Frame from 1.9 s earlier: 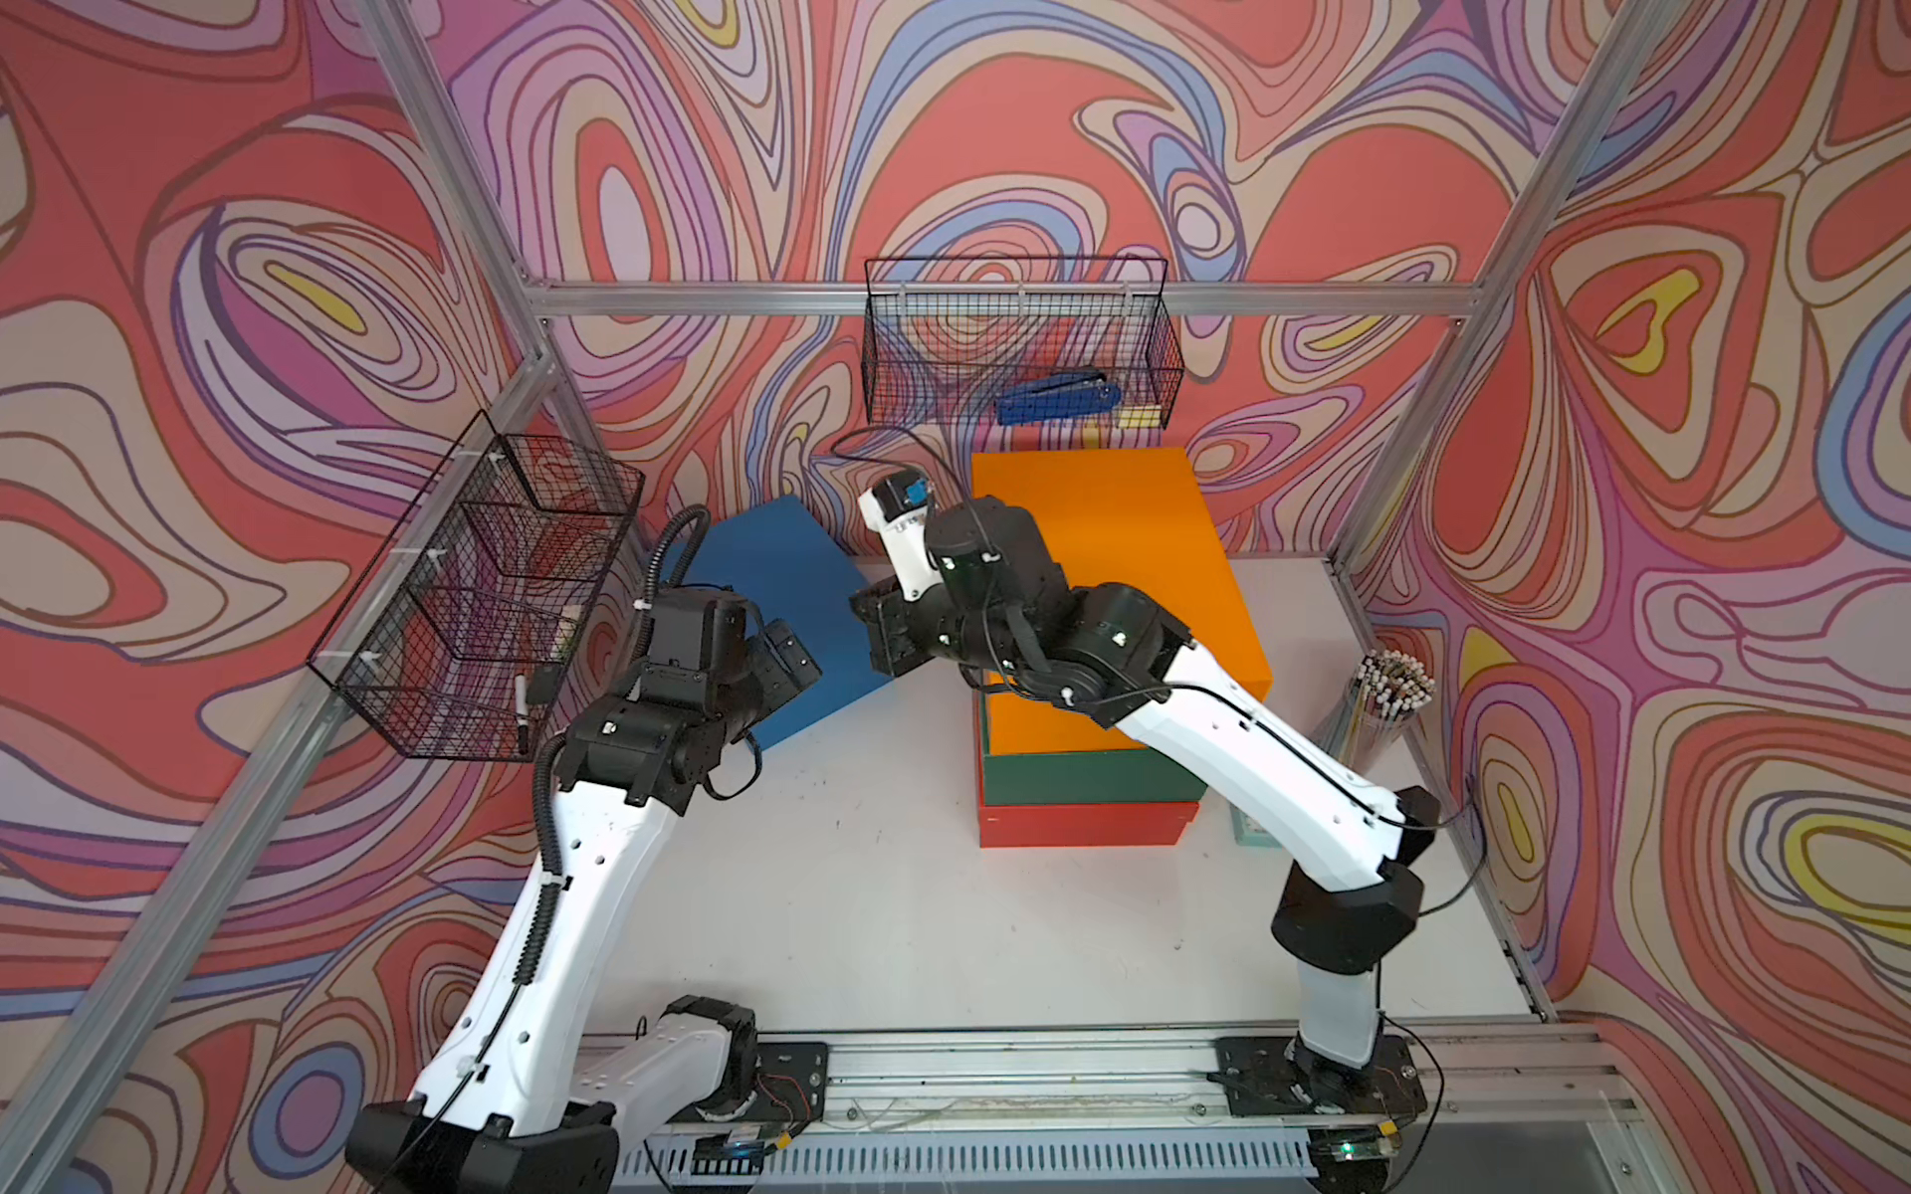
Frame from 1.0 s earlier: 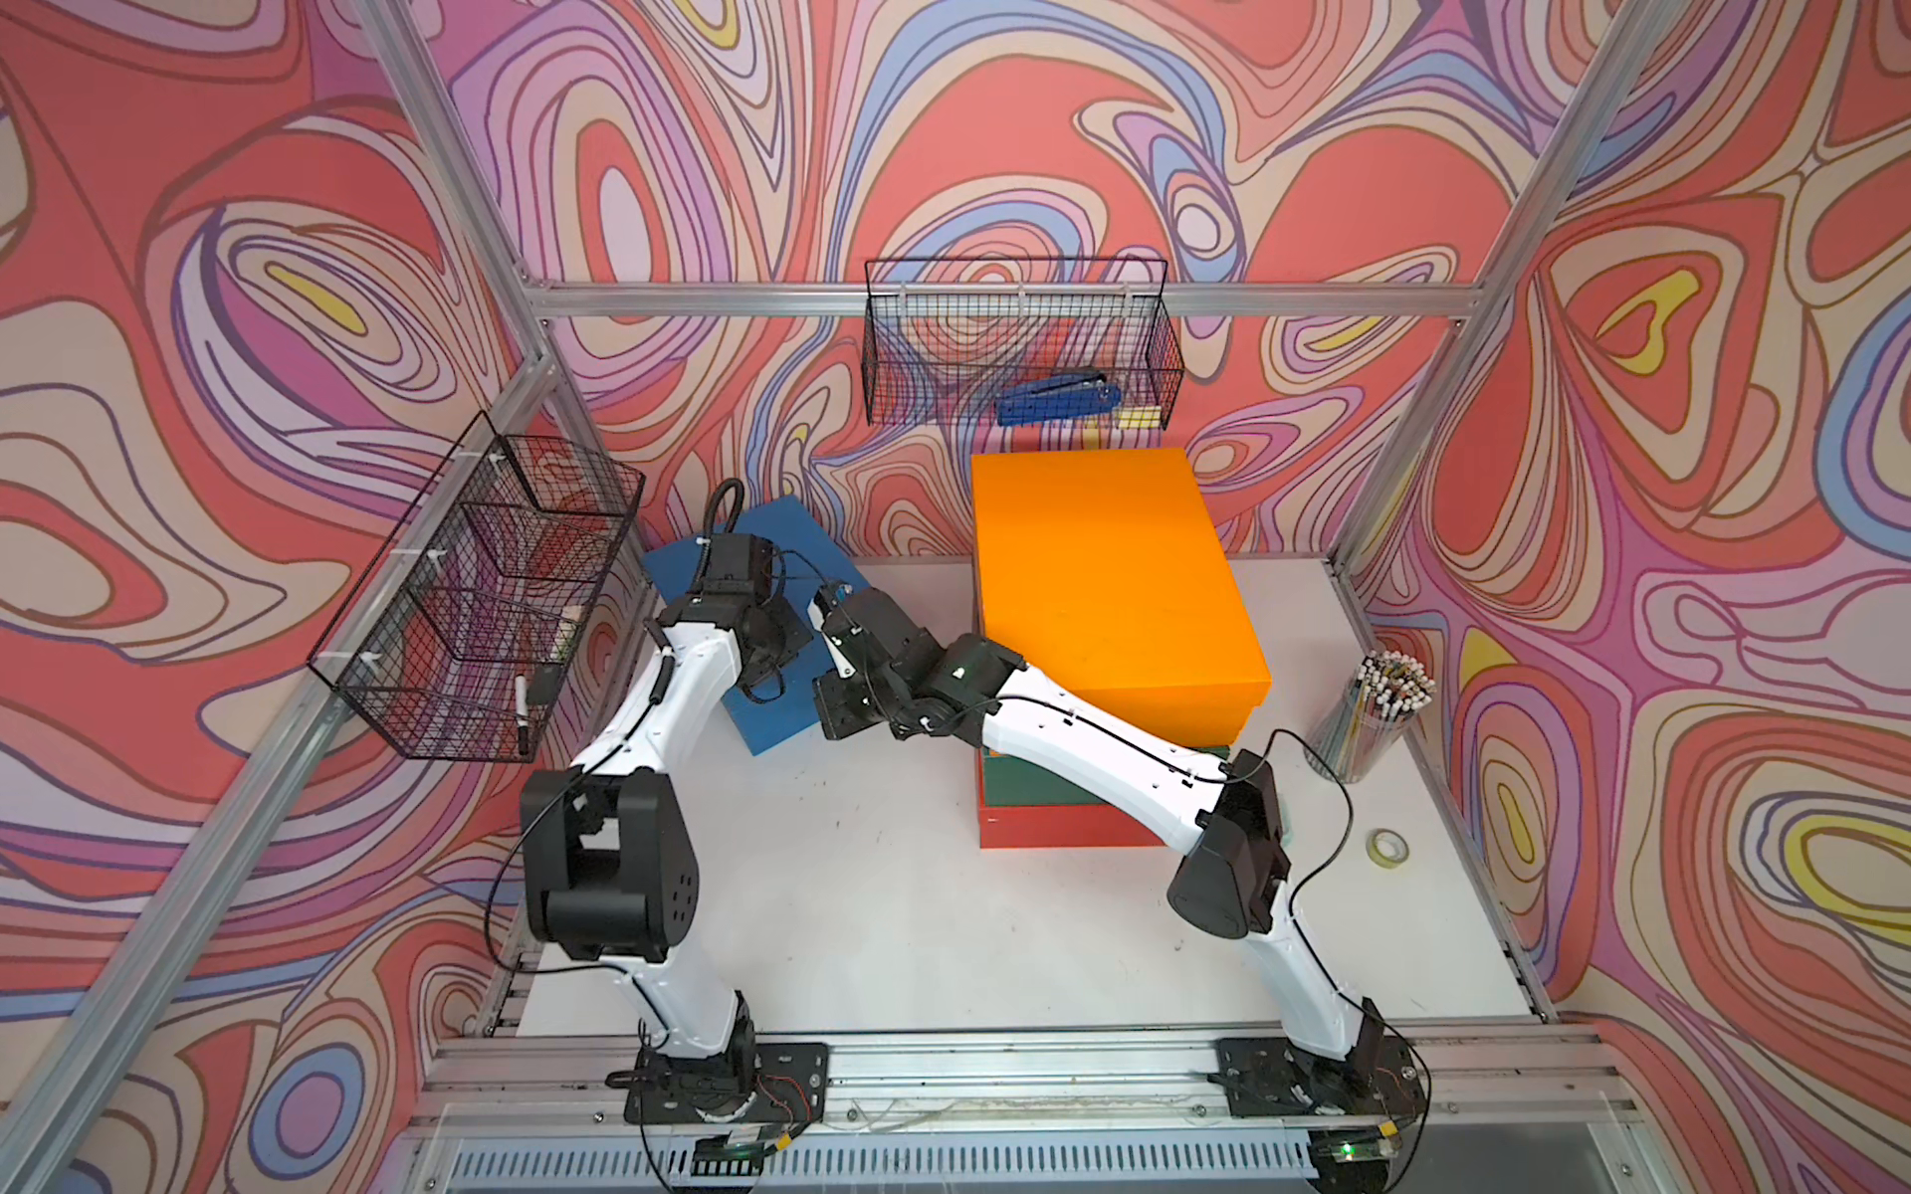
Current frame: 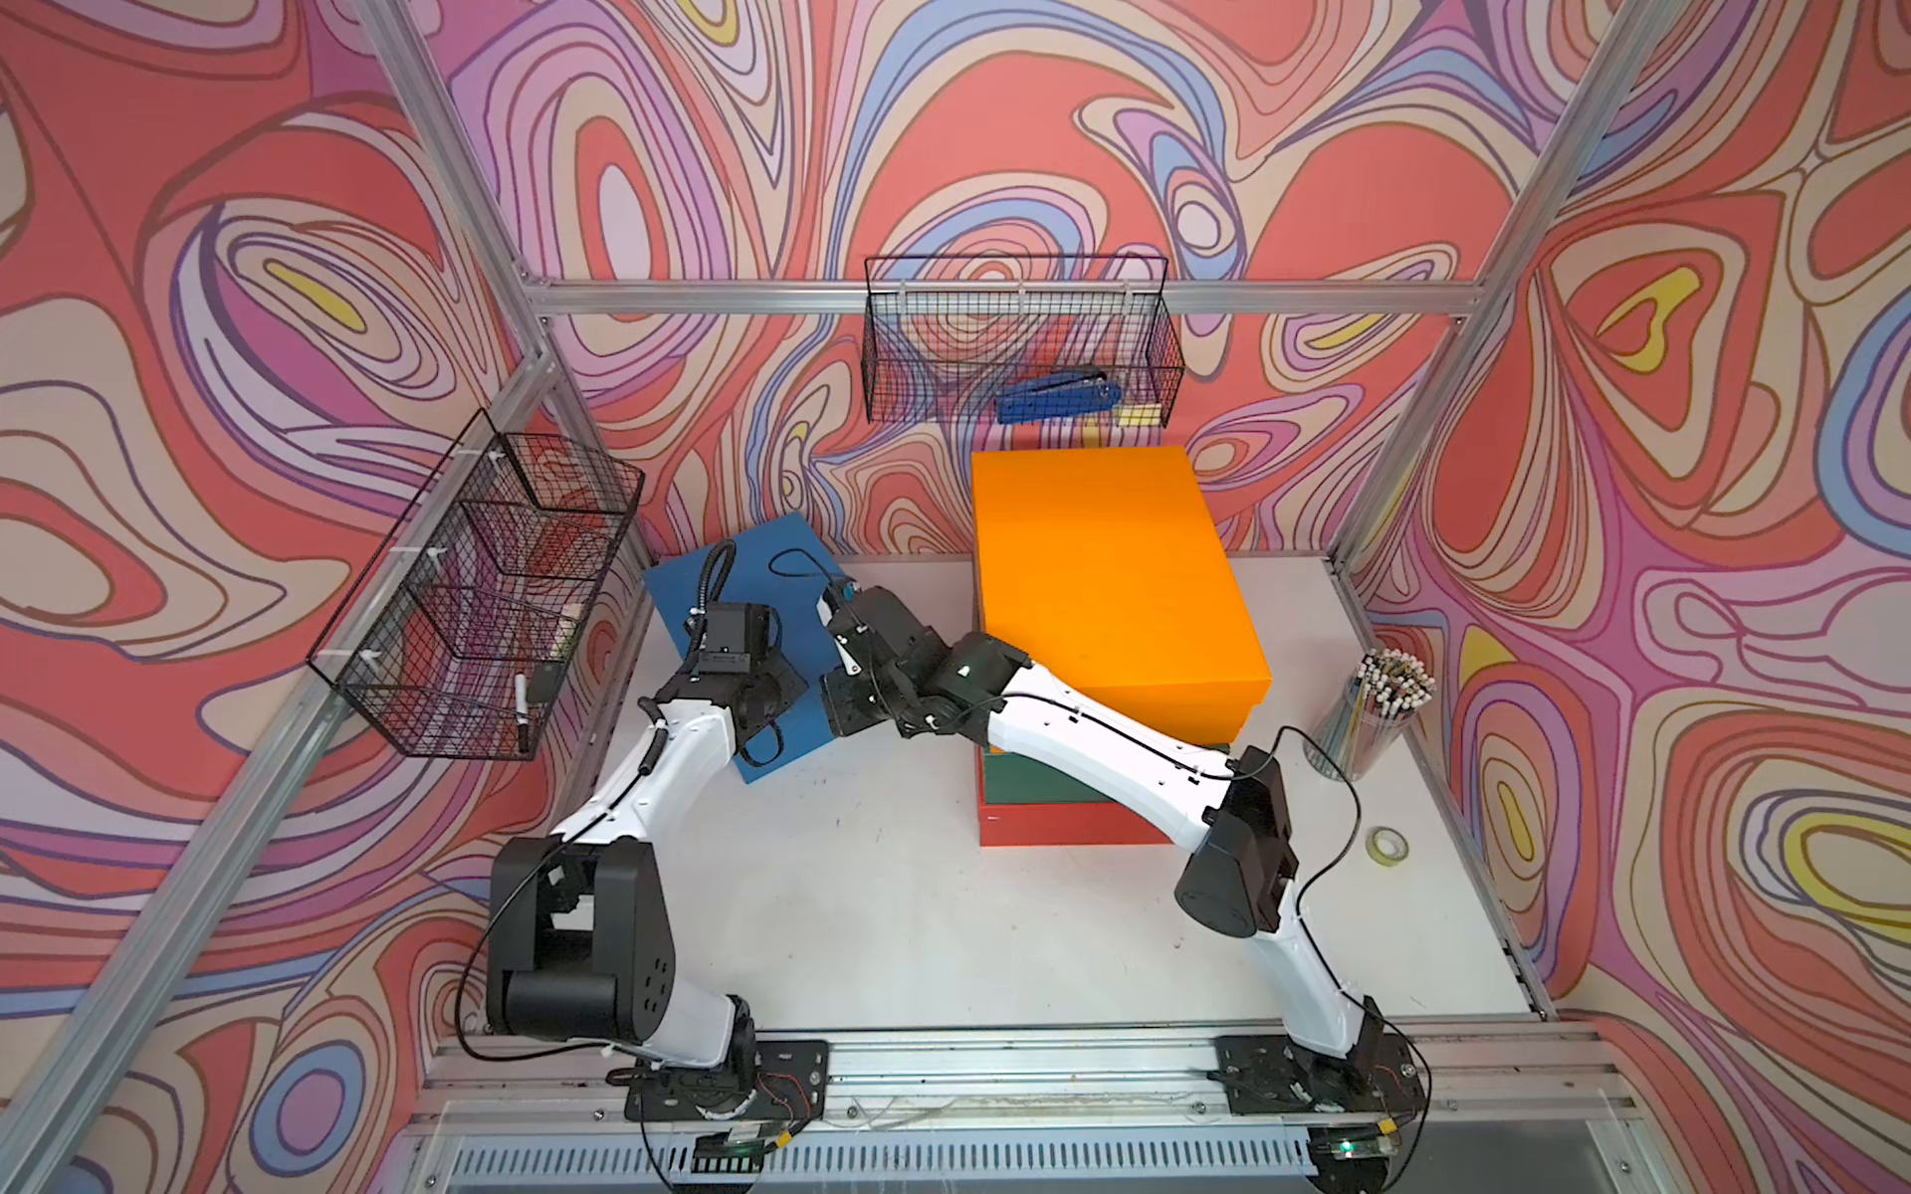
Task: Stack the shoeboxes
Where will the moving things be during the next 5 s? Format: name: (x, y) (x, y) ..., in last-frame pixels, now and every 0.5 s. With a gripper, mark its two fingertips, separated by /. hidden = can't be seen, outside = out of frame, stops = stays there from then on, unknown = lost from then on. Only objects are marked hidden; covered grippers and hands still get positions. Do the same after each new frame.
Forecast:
blue shoebox: (767, 645) (771, 648) (774, 652) (776, 654) (775, 678) (759, 744) (737, 791) (737, 791) (737, 791) (742, 787) (758, 776)
robot's left gripper: (773, 693)/(774, 692) (754, 823)/(755, 822) (765, 665)/(766, 665) (778, 642)/(779, 642) (787, 675)/(788, 675) (776, 781)/(777, 781) (710, 775)/(773, 731) (643, 860)/(719, 796) (639, 897)/(708, 826) (667, 884)/(727, 815) (683, 852)/(738, 786)
robot's right gripper: (839, 689)/(839, 689) (844, 680)/(845, 680) (850, 670)/(850, 670) (845, 665)/(845, 665) (844, 664)/(844, 664) (843, 662)/(843, 662) (820, 669)/(855, 656) (782, 730)/(824, 699) (802, 759)/(858, 724) (808, 749)/(857, 726) (841, 777)/(885, 759)

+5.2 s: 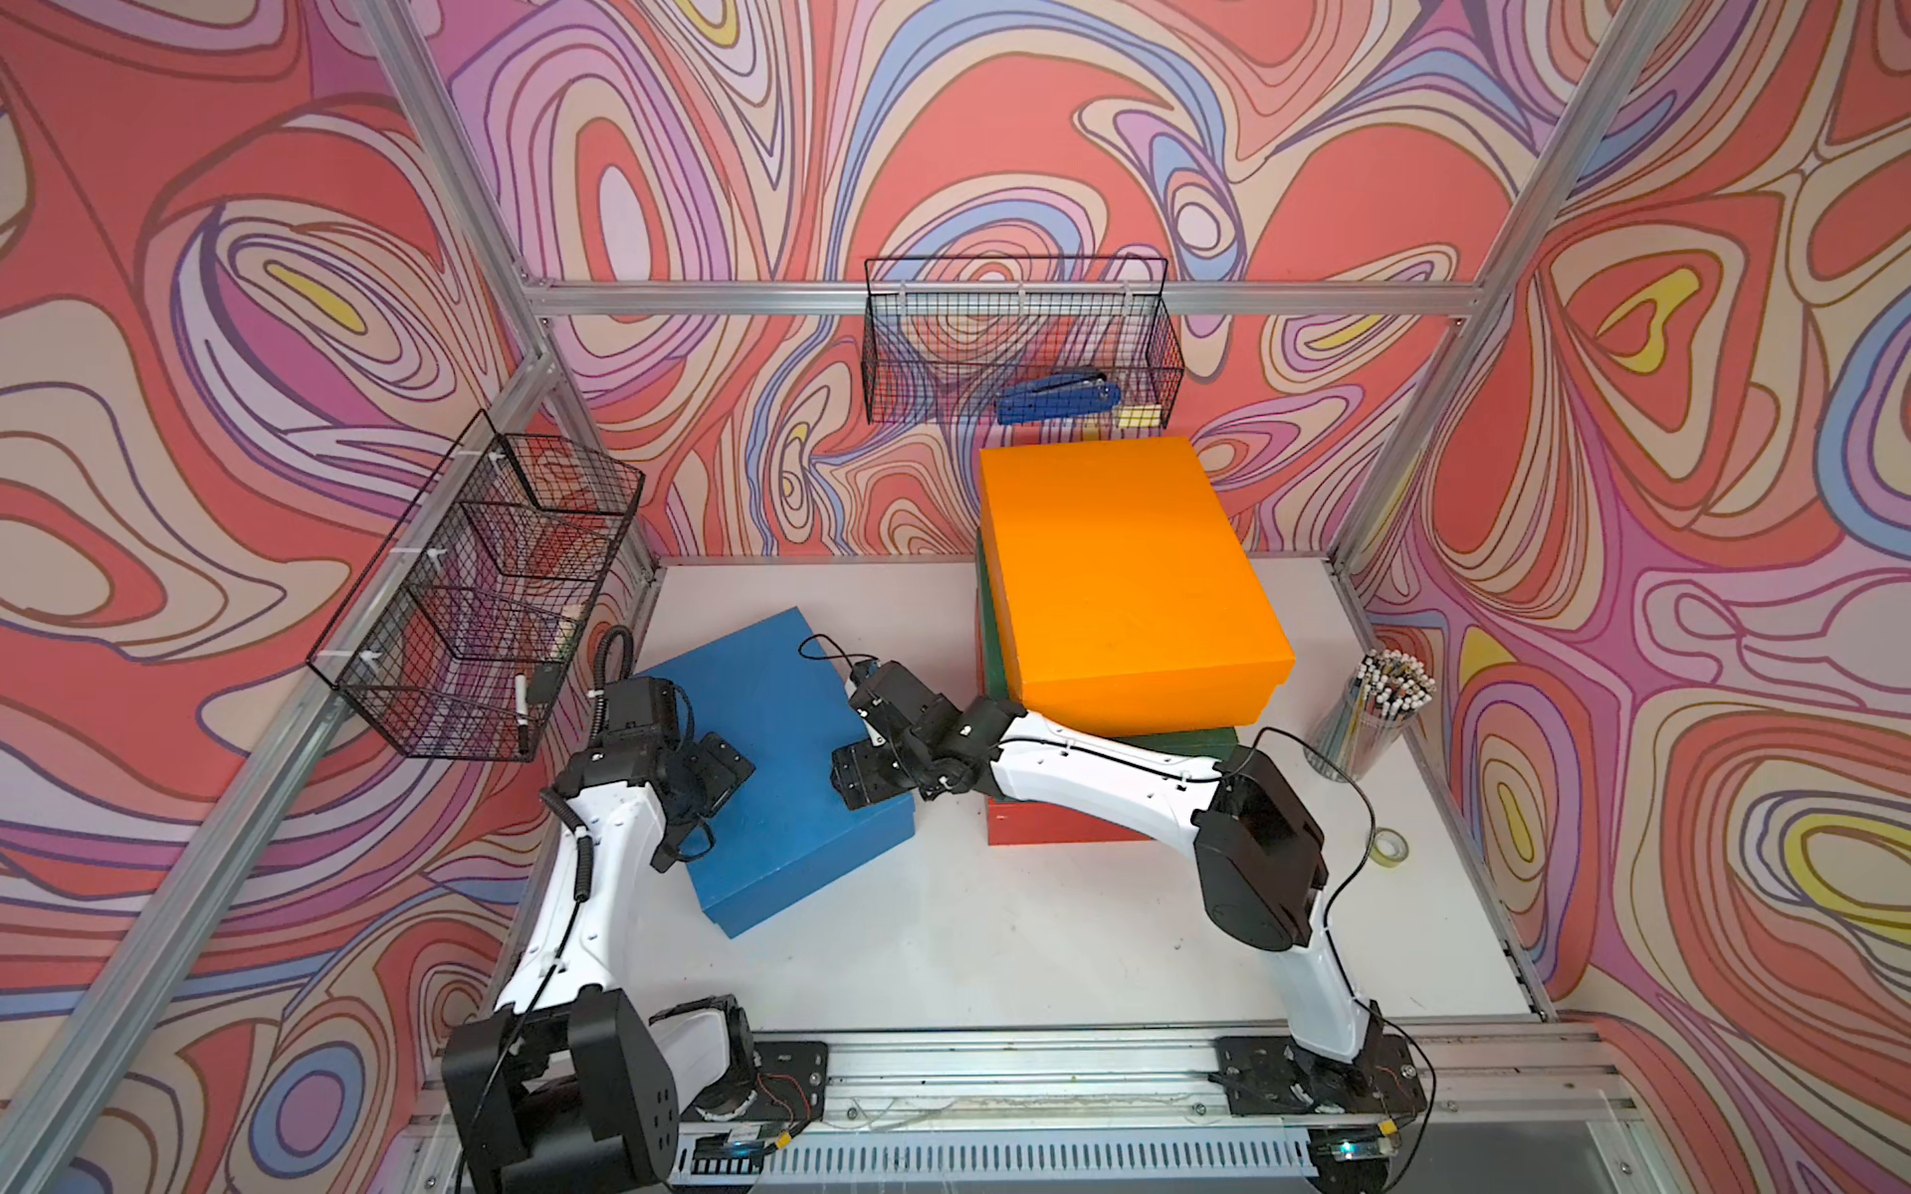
blue shoebox: (770, 770) (758, 748) (753, 738) (759, 746) (767, 742) (764, 729) (766, 691) (778, 648) (783, 588) (809, 512) (926, 457)
robot's left gripper: (679, 837)/(734, 773) (660, 803)/(710, 749) (657, 787)/(700, 738) (655, 789)/(695, 738) (661, 788)/(702, 735) (661, 787)/(706, 734) (657, 764)/(704, 709) (666, 730)/(717, 677) (652, 684)/(706, 631) (680, 606)/(740, 558) (760, 520)/(829, 479)
robot's right gripper: (835, 780)/(887, 762) (801, 768)/(869, 750) (806, 751)/(854, 745) (813, 763)/(859, 759) (823, 756)/(869, 750) (823, 728)/(869, 716) (825, 695)/(871, 681) (847, 673)/(892, 659) (851, 637)/(897, 624) (896, 588)/(942, 577) (990, 544)/(1035, 539)

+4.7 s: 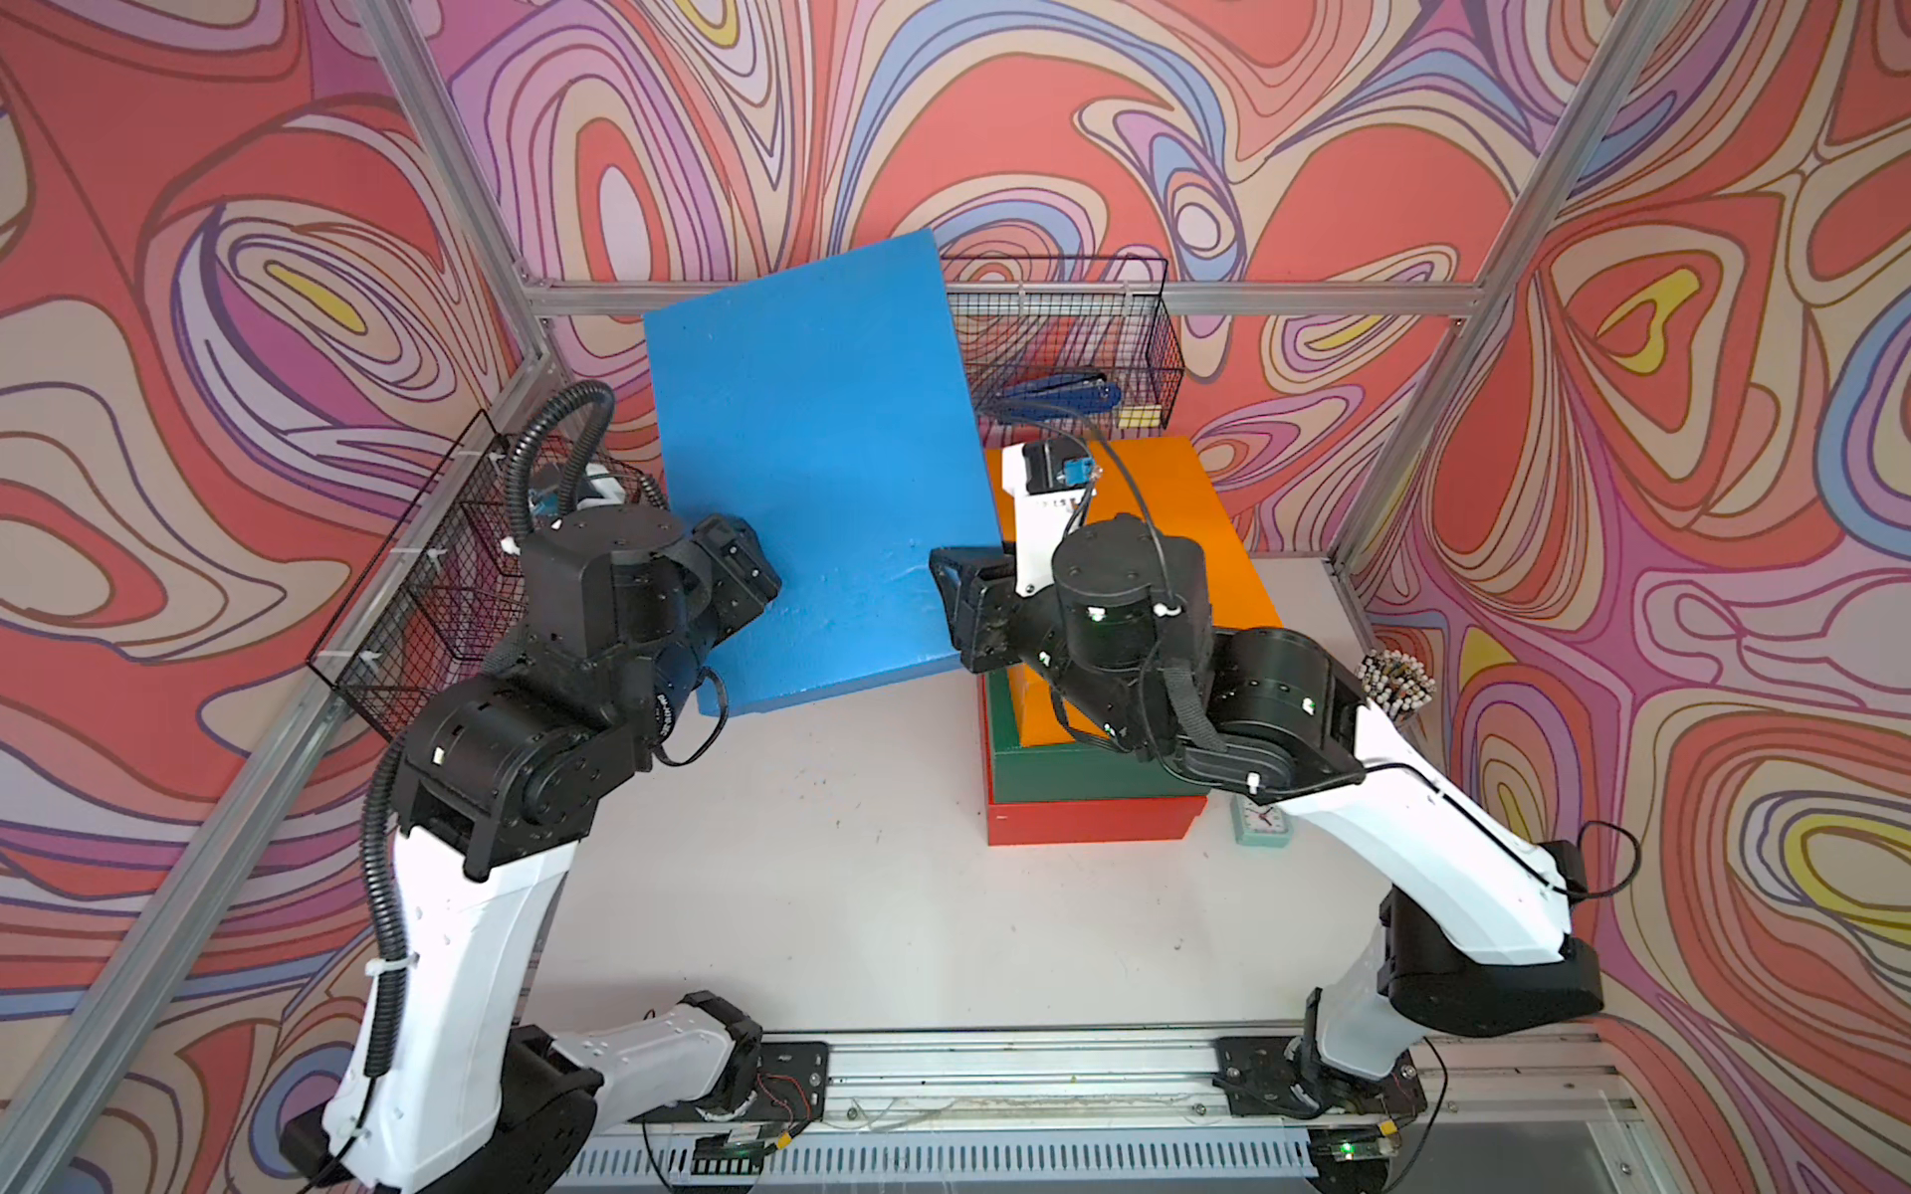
blue shoebox: (818, 487) (979, 442) (1033, 480) (1060, 534) (1027, 540) (970, 567) (871, 624) (771, 682) (691, 707) (675, 707) (675, 707)
orange shoebox: (1135, 588) (1135, 588) (1151, 589) (1170, 591) (1183, 591) (1188, 588) (1242, 597) (1295, 605) (1317, 609) (1317, 604) (1226, 581)
green shoebox: (1102, 663) (1102, 663) (1109, 663) (1117, 663) (1120, 663) (1123, 663) (1145, 658) (1167, 653) stops
robot's left gripper: (699, 573)/(763, 527) (812, 500)/(881, 461) (1042, 486)/(1109, 459) (1060, 487)/(1127, 460) (1052, 451)/(1117, 420) (1018, 467)/(1076, 437) (1048, 520)/(1100, 492) (883, 556)/(931, 520) (782, 669)/(835, 634) (851, 656)/(898, 625) (905, 641)/(953, 612)
robot's right gripper: (922, 569)/(968, 560) (1035, 533)/(1076, 531) (965, 618)/(966, 617) (1028, 581)/(1030, 580) (1027, 536)/(1028, 536) (1012, 552)/(1013, 552) (1055, 572)/(1057, 572) (1179, 539)/(1182, 540) (1160, 519)/(1162, 520) (1308, 506)/(1309, 507) (1160, 529)/(1160, 529)

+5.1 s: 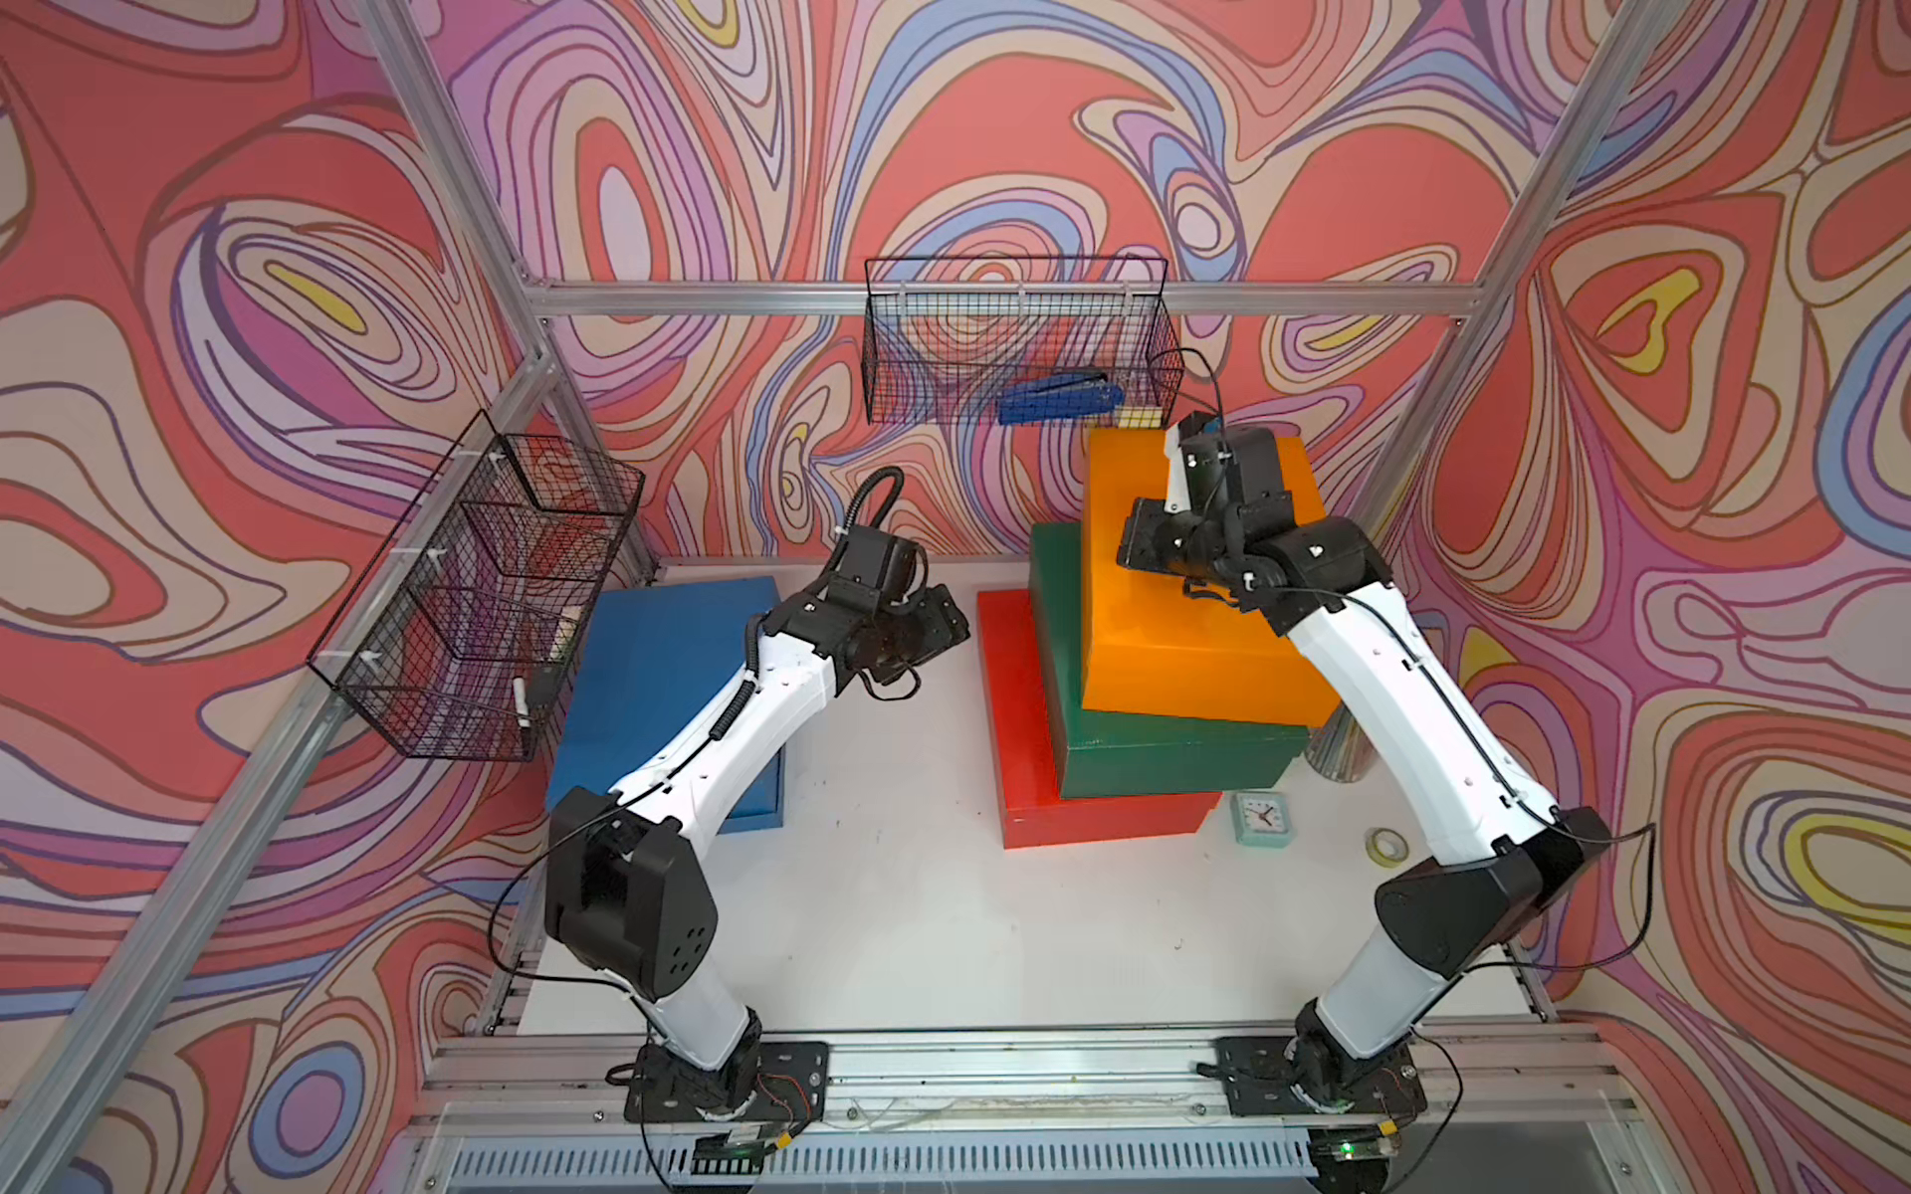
blue shoebox: (675, 707) (675, 707) (675, 707) (675, 707) (681, 707) (681, 707) (687, 722) (687, 722) (687, 722) (708, 690) (749, 651)
orange shoebox: (1203, 576) (1175, 582) stops
robot's left gripper: (915, 648)/(962, 619) (906, 638)/(955, 607) (814, 620)/(869, 582) (696, 717)/(736, 690) (638, 782)/(675, 750) (629, 779)/(664, 750) (603, 778)/(671, 731) (599, 788)/(642, 760) (557, 830)/(629, 789) (619, 790)/(675, 745) (703, 734)/(757, 697)
robot's right gripper: (1135, 532)/(1135, 532) (1083, 545)/(1084, 545) (1025, 541)/(1026, 541) (819, 694)/(822, 693) (761, 767)/(761, 767) (754, 765)/(754, 765) (820, 729)/(820, 729) (817, 728)/(817, 728) (806, 741)/(806, 741) (813, 742)/(813, 742) (831, 678)/(831, 678)

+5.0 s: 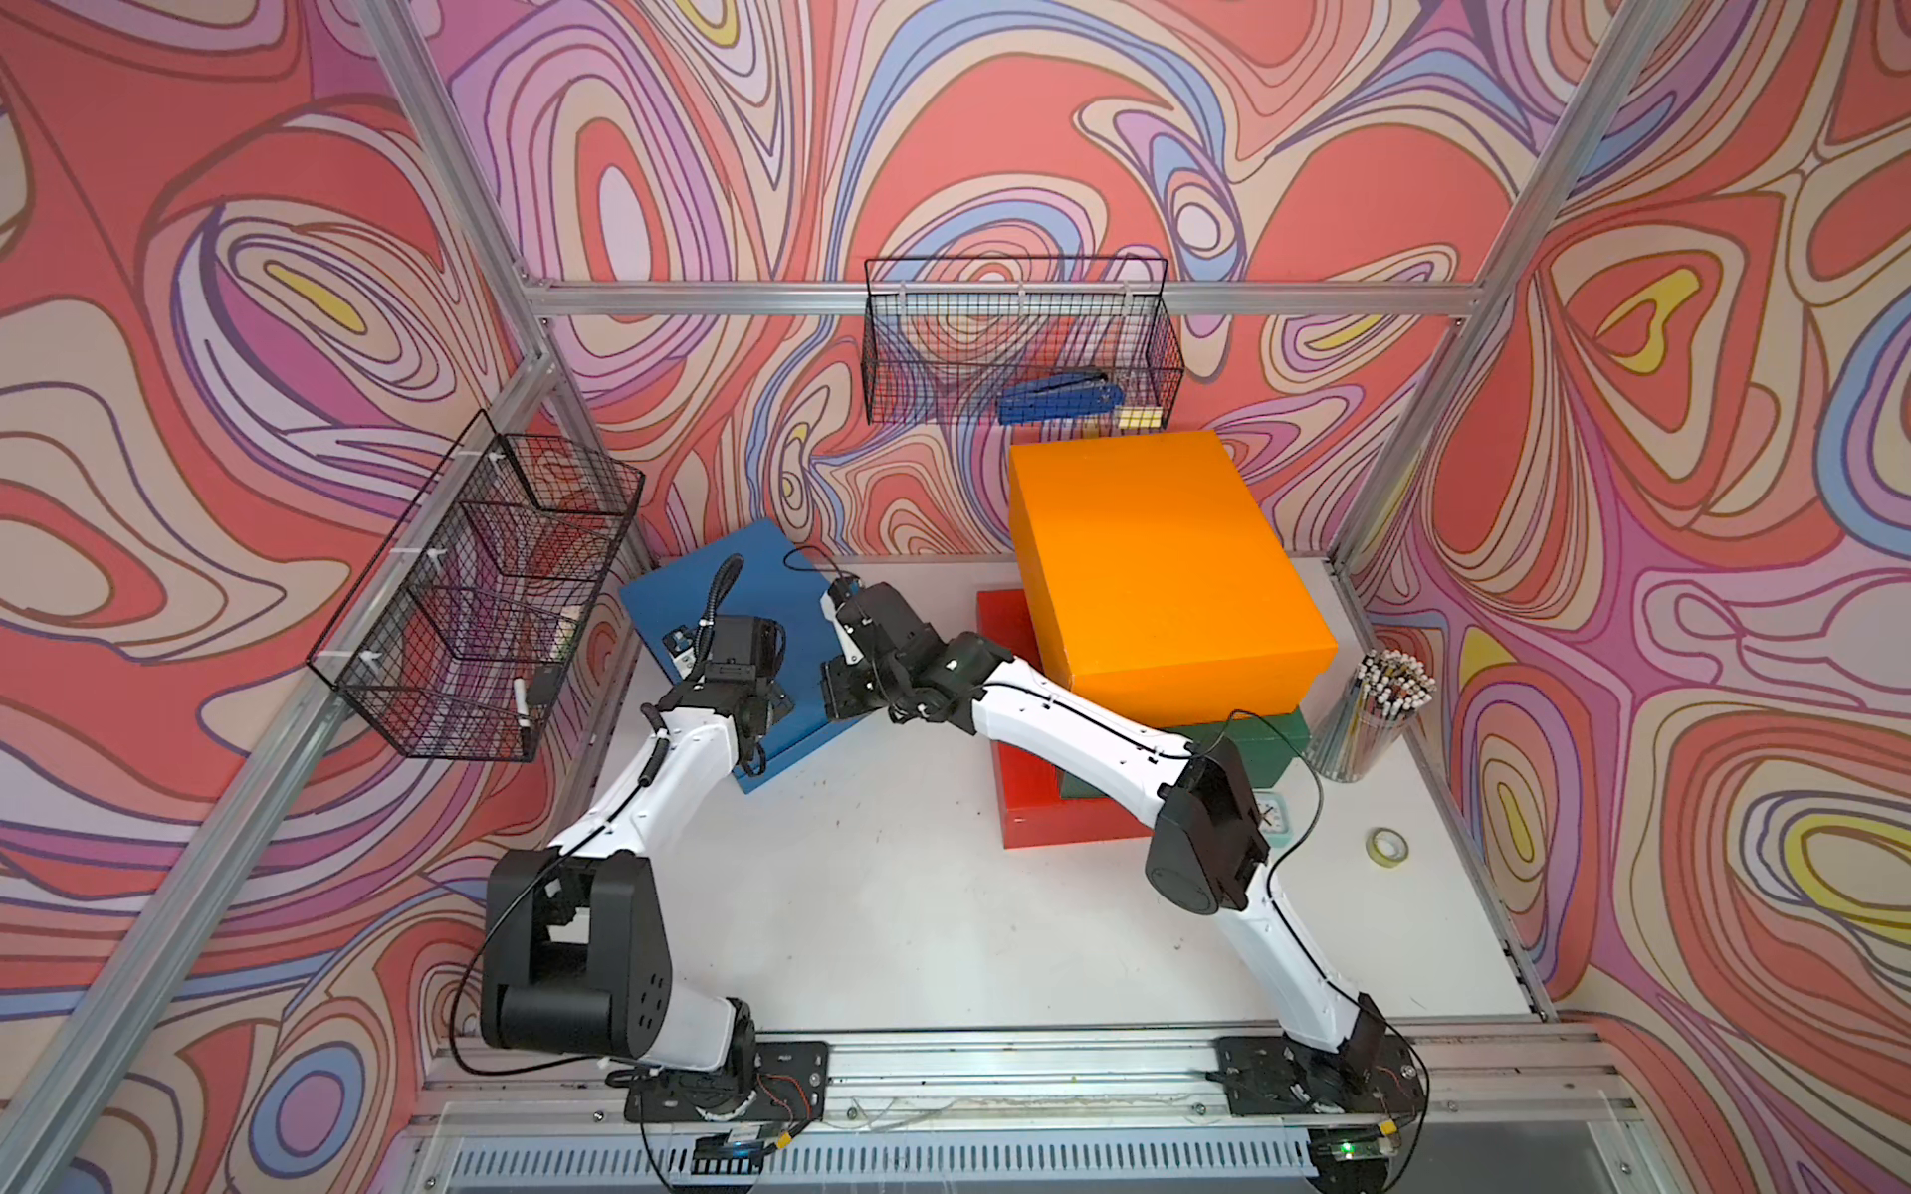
robot's left gripper: (703, 734)/(757, 697) (686, 720)/(753, 682) (743, 695)/(795, 667) (737, 799)/(790, 765) (681, 745)/(755, 695) (690, 772)/(754, 721) (709, 765)/(759, 717) (705, 777)/(750, 729) (700, 782)/(734, 731) (767, 894)/(804, 841) (764, 879)/(805, 823)
robot's right gripper: (831, 678)/(831, 678) (857, 624)/(865, 622) (855, 635)/(868, 633) (848, 638)/(881, 632) (842, 634)/(897, 626) (837, 643)/(885, 639) (849, 662)/(876, 662) (846, 671)/(873, 671) (820, 669)/(849, 667) (660, 759)/(689, 746) (701, 738)/(731, 720)

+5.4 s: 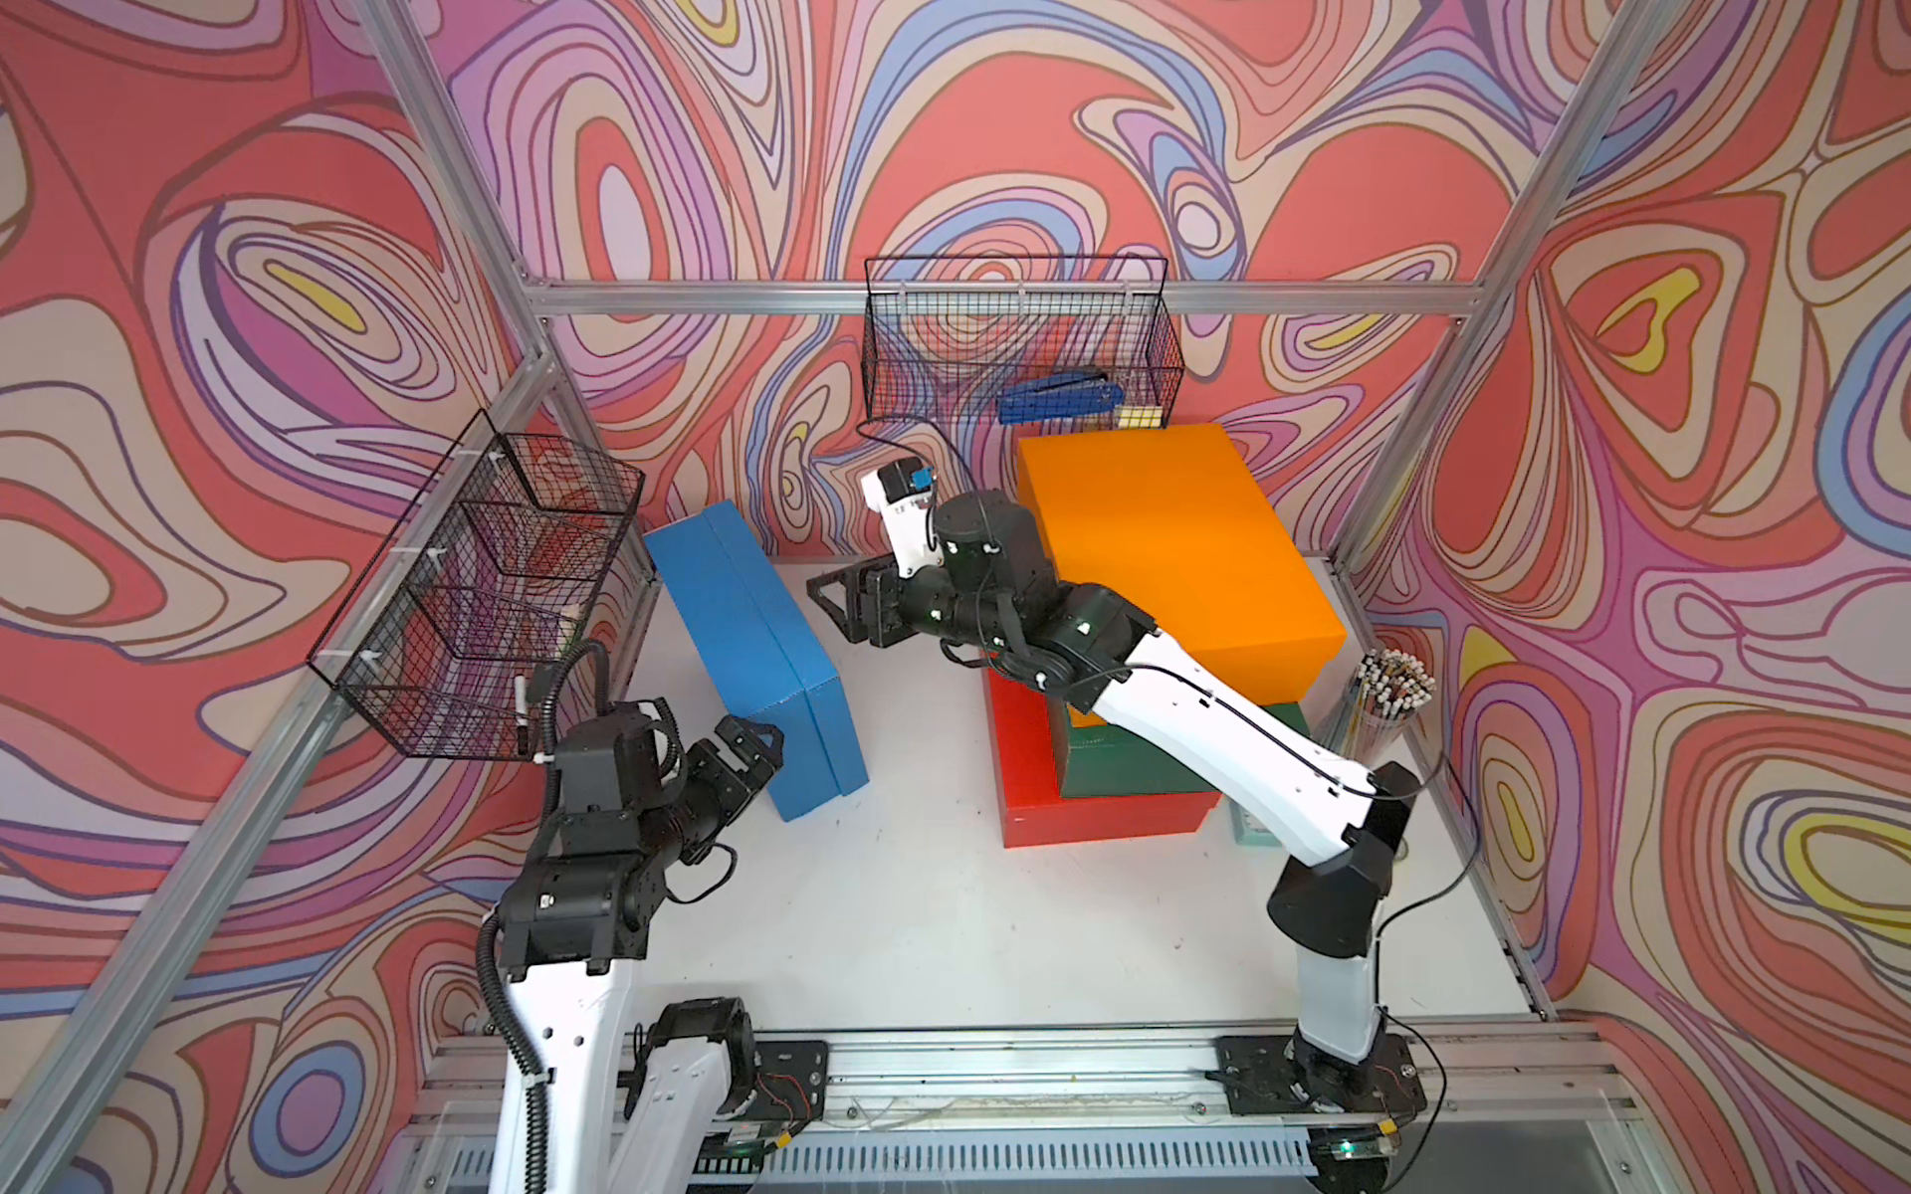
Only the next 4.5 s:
blue shoebox: (755, 660) (755, 660) (745, 673) (797, 645) (803, 666) (795, 696) stops
robot's left gripper: (727, 795)/(777, 733) (722, 784)/(776, 722) (763, 788)/(806, 732) (807, 771)/(847, 718) (805, 804)/(847, 754) (714, 833)/(778, 775) (691, 797)/(754, 738) (705, 788)/(755, 729) (722, 773)/(766, 716) (716, 778)/(757, 724)
robot's right gripper: (812, 587)/(860, 572) (792, 659)/(839, 646) (793, 676)/(820, 673) (822, 660)/(853, 655) (723, 709)/(755, 694) (775, 696)/(825, 679) (844, 685)/(908, 668) (856, 679)/(918, 670) (836, 694)/(897, 691) (835, 706)/(882, 705)

